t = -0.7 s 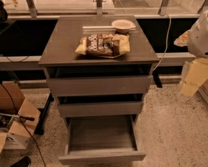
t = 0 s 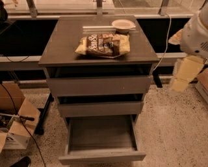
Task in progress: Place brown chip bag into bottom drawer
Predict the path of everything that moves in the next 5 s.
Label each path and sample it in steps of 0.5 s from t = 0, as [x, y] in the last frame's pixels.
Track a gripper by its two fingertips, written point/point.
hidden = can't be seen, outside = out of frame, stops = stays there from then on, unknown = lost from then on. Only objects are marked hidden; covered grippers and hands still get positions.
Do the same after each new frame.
brown chip bag: [104, 46] [104, 46] [104, 46] [104, 46] [104, 46] [104, 46] [104, 46] [105, 46] [107, 47] [110, 52] [119, 66]
robot gripper: [173, 93]/[169, 41] [165, 88]/[164, 41] [153, 84]/[156, 42] [138, 81]/[146, 44] [127, 72]/[138, 41] [120, 61]/[132, 37] [115, 54]/[125, 37] [120, 53]/[127, 41] [124, 52]/[128, 45] [130, 57]/[131, 53] [138, 74]/[139, 70]

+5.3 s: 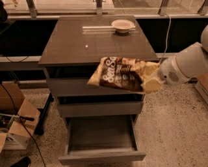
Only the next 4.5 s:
brown chip bag: [124, 75] [126, 110] [122, 114] [118, 119] [113, 123] [109, 128] [105, 136] [101, 141] [97, 142] [97, 142]
robot gripper: [143, 85]/[144, 81] [140, 103]/[139, 100] [128, 107]/[127, 104] [122, 111]/[121, 108] [115, 115]/[115, 112] [110, 119]/[109, 116] [108, 127]/[107, 124] [107, 133]/[106, 131] [106, 136]/[105, 134] [103, 137]/[106, 130]

